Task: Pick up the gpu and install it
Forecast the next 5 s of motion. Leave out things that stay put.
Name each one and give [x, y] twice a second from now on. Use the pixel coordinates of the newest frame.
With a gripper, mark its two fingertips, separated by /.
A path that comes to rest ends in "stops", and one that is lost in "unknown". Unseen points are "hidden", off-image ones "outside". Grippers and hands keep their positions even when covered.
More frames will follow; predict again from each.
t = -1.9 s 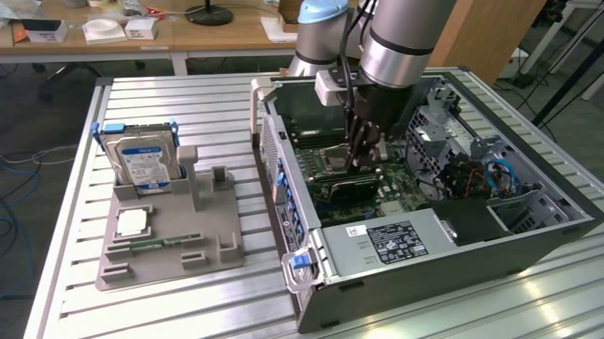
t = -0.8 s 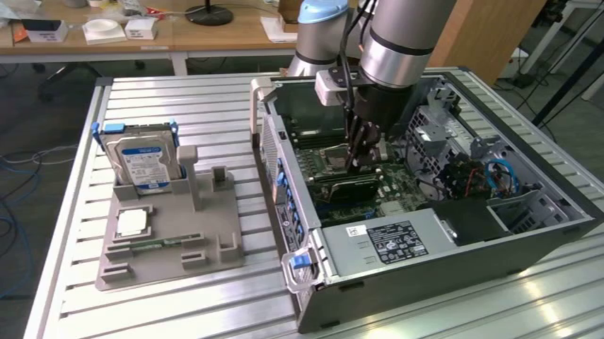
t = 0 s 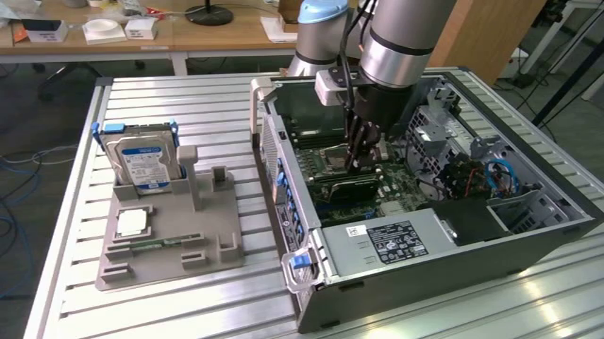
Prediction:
gripper: [350, 169]/[352, 173] [350, 169]/[351, 173] [350, 170]/[352, 173] [350, 170]/[352, 173] [350, 170]/[352, 173] [350, 170]/[351, 173] [351, 172]/[351, 172] [349, 172]/[350, 172] [342, 173]/[342, 173] [333, 174]/[333, 174] [324, 175]/[324, 176]

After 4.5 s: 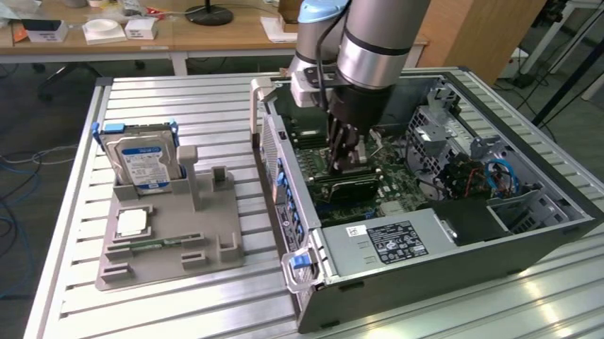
gripper: [333, 174]/[333, 174] [324, 175]/[324, 176] [316, 177]/[316, 177] [314, 176]/[314, 177] [312, 175]/[312, 175] [312, 172]/[312, 172] [312, 172]/[312, 172] [309, 173]/[309, 173] [306, 173]/[306, 173] stops

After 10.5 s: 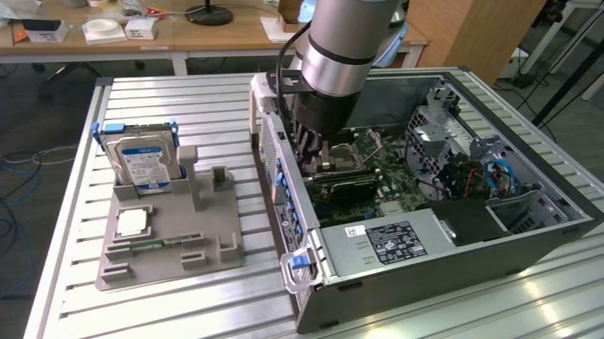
gripper: [300, 175]/[300, 175] [300, 173]/[300, 173] [299, 173]/[299, 173] [297, 173]/[297, 173] [297, 175]/[297, 175] [298, 175]/[298, 175] [308, 173]/[308, 173] [317, 171]/[318, 172] [326, 171]/[326, 171] [335, 174]/[335, 174] [344, 178]/[344, 178]

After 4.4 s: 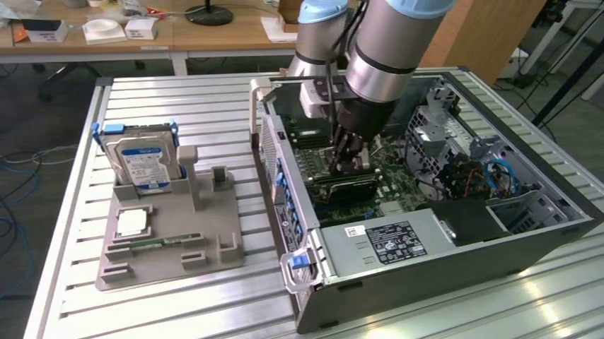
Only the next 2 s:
gripper: [333, 173]/[333, 173] [343, 177]/[343, 177] [346, 181]/[346, 181] stops

